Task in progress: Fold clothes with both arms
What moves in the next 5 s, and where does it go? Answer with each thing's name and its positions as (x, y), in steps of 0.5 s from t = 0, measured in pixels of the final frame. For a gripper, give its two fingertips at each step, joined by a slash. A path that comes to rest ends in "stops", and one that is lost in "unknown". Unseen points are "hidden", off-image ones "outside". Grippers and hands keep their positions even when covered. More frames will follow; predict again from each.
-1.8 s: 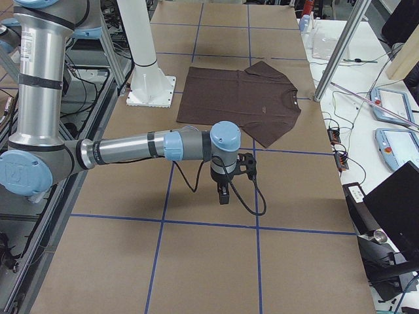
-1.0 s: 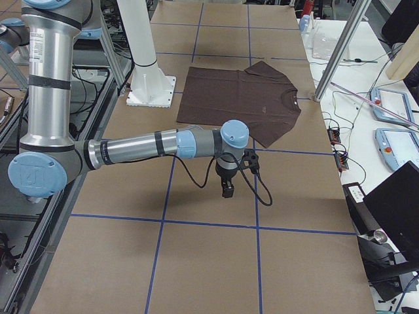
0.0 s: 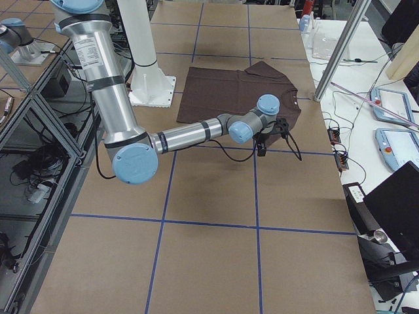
robot's left gripper: outside/(240, 1) outside/(240, 2) outside/(239, 2) outside/(239, 2) outside/(239, 2) outside/(238, 2) outside/(238, 2) outside/(238, 2) outside/(237, 2) (242, 1)/(239, 4) (247, 13)/(245, 14)
robot's right gripper: (257, 139)/(259, 155) (266, 133)/(264, 146) (268, 136)/(266, 146) (267, 140)/(266, 149) (267, 144)/(266, 148) (267, 139)/(267, 139) (266, 118)/(266, 118) (269, 114)/(269, 114) (273, 114)/(272, 115) (274, 106)/(270, 115) (265, 102)/(259, 116)

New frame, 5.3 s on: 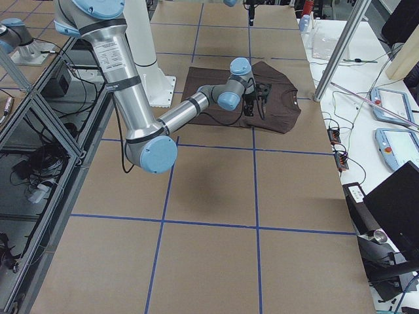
robot's left gripper: (250, 25)/(251, 26) (257, 45)/(258, 50) (263, 57)/(264, 63) (264, 59)/(264, 63) (263, 59)/(263, 64) (262, 60)/(262, 64) (261, 62)/(261, 64) (262, 63)/(262, 64) (264, 64)/(264, 65) (267, 70)/(267, 70) (267, 73)/(267, 74)

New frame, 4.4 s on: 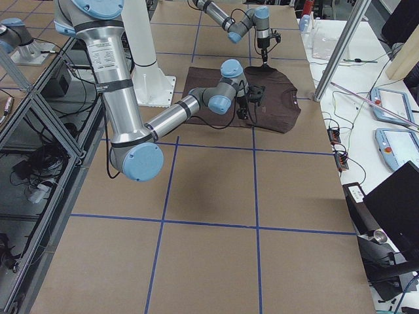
robot's left gripper: (265, 68)/(265, 69) (267, 72)/(267, 73) (264, 71)/(265, 75) (252, 64)/(252, 67) (244, 58)/(244, 61) (242, 59)/(242, 61) (241, 60)/(241, 62) (241, 60)/(241, 62) (241, 60)/(241, 62) (237, 57)/(237, 59) (215, 57)/(217, 59)
robot's right gripper: (252, 103)/(246, 119) (250, 103)/(245, 118) (249, 100)/(244, 115) (230, 100)/(225, 114) (204, 103)/(196, 115) (190, 110)/(183, 117) (185, 113)/(178, 120) (183, 117)/(176, 123) (178, 121)/(177, 122) (178, 118)/(178, 118) (181, 114)/(181, 114)

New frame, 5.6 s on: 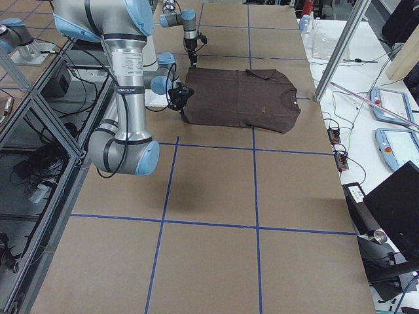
dark brown T-shirt: (240, 99) (240, 99) (240, 99) (240, 99) (240, 99) (239, 99) (238, 98) (242, 98) (250, 98) (259, 98) (260, 98)
robot's left gripper: (194, 67)/(195, 69) (189, 68)/(191, 70) (189, 67)/(190, 70) (189, 68)/(190, 69) (189, 68)/(189, 68) (183, 65)/(183, 65) (181, 58)/(181, 59) (207, 59)/(207, 59) (241, 58)/(241, 58) (262, 61)/(262, 61) (267, 64)/(267, 64)
robot's right gripper: (182, 114)/(182, 114) (182, 114)/(182, 114) (182, 114)/(182, 114) (182, 114)/(182, 114) (182, 114)/(182, 114) (181, 111)/(181, 111) (180, 106)/(180, 107) (205, 100)/(205, 100) (248, 110)/(248, 110) (274, 120)/(274, 120) (279, 122)/(279, 122)

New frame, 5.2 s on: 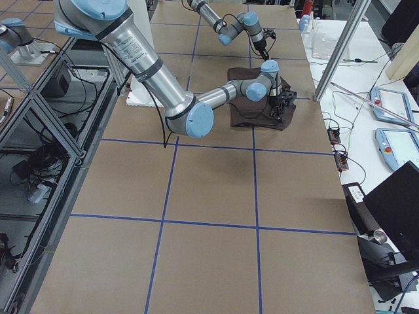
dark brown T-shirt: (261, 98) (261, 98) (261, 98) (261, 98) (261, 98) (259, 98) (257, 98) (255, 98) (233, 104) (202, 113) (202, 113)
robot's left gripper: (267, 64)/(267, 64) (267, 64)/(267, 65) (266, 62)/(268, 65) (266, 62)/(268, 64) (266, 61)/(268, 64) (266, 62)/(268, 64) (266, 61)/(268, 64) (266, 62)/(268, 64) (266, 62)/(268, 64) (263, 62)/(265, 64) (243, 62)/(245, 63)
robot's right gripper: (280, 121)/(280, 121) (279, 119)/(279, 120) (272, 112)/(268, 118) (245, 116)/(240, 123) (237, 117)/(232, 123) (238, 120)/(233, 126) (237, 122)/(233, 126) (229, 119)/(229, 119) (181, 109)/(181, 110) (152, 109)/(150, 111) (177, 100)/(166, 109)

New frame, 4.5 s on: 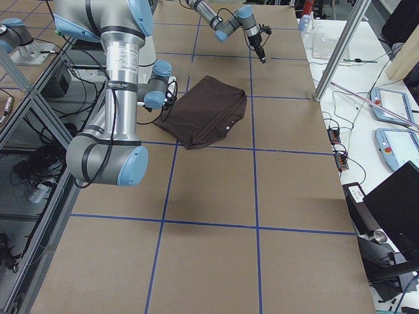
dark brown T-shirt: (202, 113) (202, 113) (202, 113) (202, 113) (202, 113) (202, 113) (203, 110) (204, 108) (212, 104) (228, 97) (234, 96)
robot's left gripper: (263, 62)/(265, 64) (243, 62)/(246, 63) (217, 70)/(220, 71) (211, 74)/(213, 75) (208, 75)/(210, 77) (206, 76)/(208, 78) (206, 77)/(207, 78) (206, 73)/(206, 73) (224, 65)/(224, 65) (259, 65)/(259, 66) (277, 71)/(277, 71)
robot's right gripper: (152, 109)/(150, 111) (176, 100)/(166, 109) (203, 100)/(191, 111) (210, 105)/(198, 116) (213, 107)/(201, 118) (214, 107)/(202, 118) (216, 108)/(204, 118) (216, 106)/(204, 117) (217, 104)/(205, 115) (218, 102)/(206, 113) (220, 97)/(209, 108)

